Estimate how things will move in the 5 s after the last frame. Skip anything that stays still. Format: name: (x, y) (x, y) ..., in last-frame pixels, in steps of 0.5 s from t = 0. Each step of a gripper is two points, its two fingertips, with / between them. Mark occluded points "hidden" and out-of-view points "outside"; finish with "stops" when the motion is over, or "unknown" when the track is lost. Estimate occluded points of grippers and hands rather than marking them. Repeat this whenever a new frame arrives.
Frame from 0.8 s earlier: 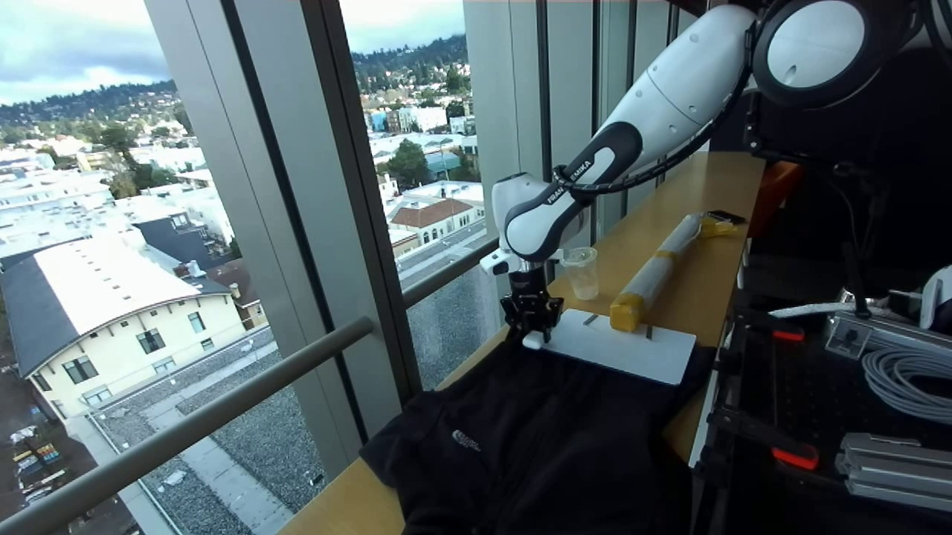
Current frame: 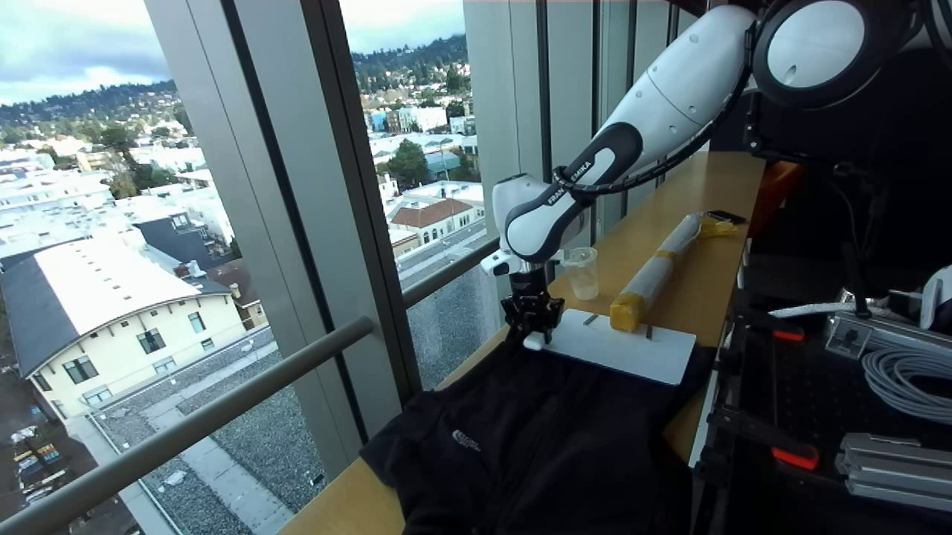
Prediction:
white earbud case: (534, 340) (523, 366) (515, 380) (513, 388) (513, 390) (506, 409) stops
gripper: (531, 339)/(549, 341) (523, 363)/(540, 370) (517, 403)/(536, 416) (515, 376)/(533, 389) (514, 383)/(533, 394) (493, 391)/(521, 406) (494, 384)/(531, 404) (522, 353)/(558, 372) (549, 306)/(580, 322) (564, 277)/(590, 293) (575, 275)/(594, 294)

